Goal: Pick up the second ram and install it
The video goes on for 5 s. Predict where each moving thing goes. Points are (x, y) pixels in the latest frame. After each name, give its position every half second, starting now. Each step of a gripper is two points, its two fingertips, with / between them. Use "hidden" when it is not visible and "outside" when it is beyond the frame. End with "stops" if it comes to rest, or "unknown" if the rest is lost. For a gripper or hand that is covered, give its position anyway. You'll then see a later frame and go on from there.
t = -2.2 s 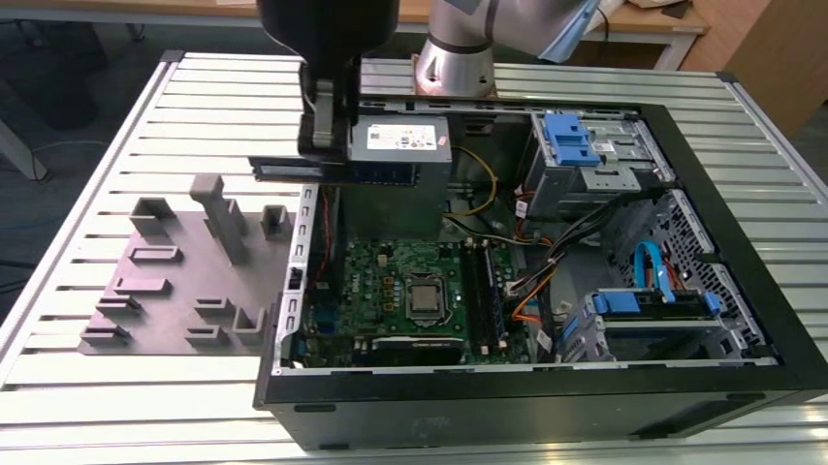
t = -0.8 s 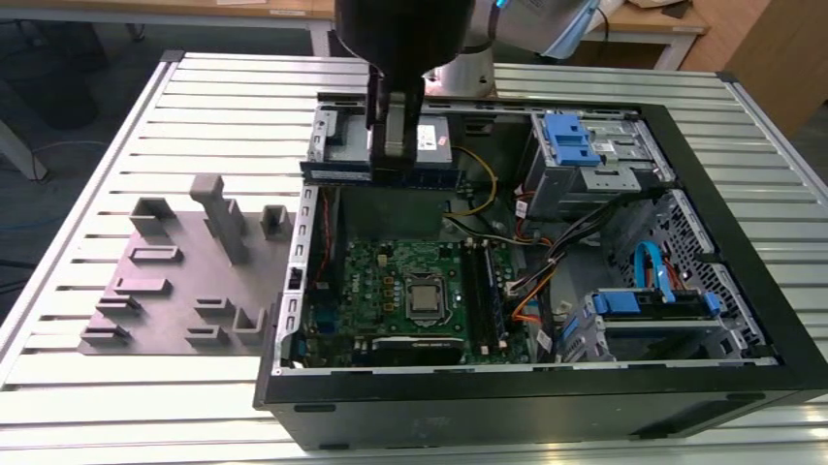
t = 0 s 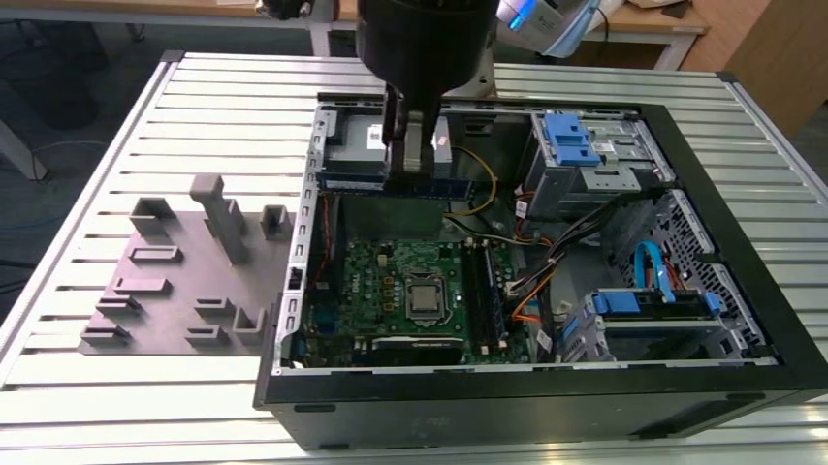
dark blue RAM stick: (396, 186) (397, 192) (398, 199) (399, 206) (405, 211) (411, 215) (417, 219) (423, 222) (429, 227) (436, 232) (442, 237)
gripper: (396, 186)/(396, 186) (399, 193)/(399, 193) (399, 200)/(399, 200) (401, 206)/(401, 207) (405, 212)/(405, 212) (411, 216)/(411, 216) (418, 218)/(418, 218) (425, 221)/(425, 222) (434, 226)/(434, 226) (445, 231)/(445, 232) (449, 236)/(449, 237)

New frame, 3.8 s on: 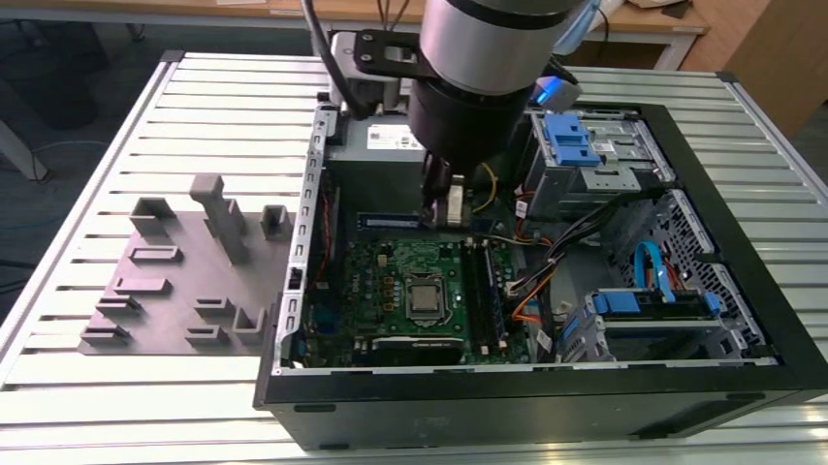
dark blue RAM stick: (427, 225) (433, 230) (439, 235) (445, 240) (452, 245) (452, 250) (452, 255) stops
gripper: (428, 224)/(428, 224) (441, 229)/(441, 230) (448, 234)/(448, 235) (450, 240)/(450, 240) (451, 245)/(451, 245) (451, 250)/(451, 250) (450, 255)/(450, 256) stops

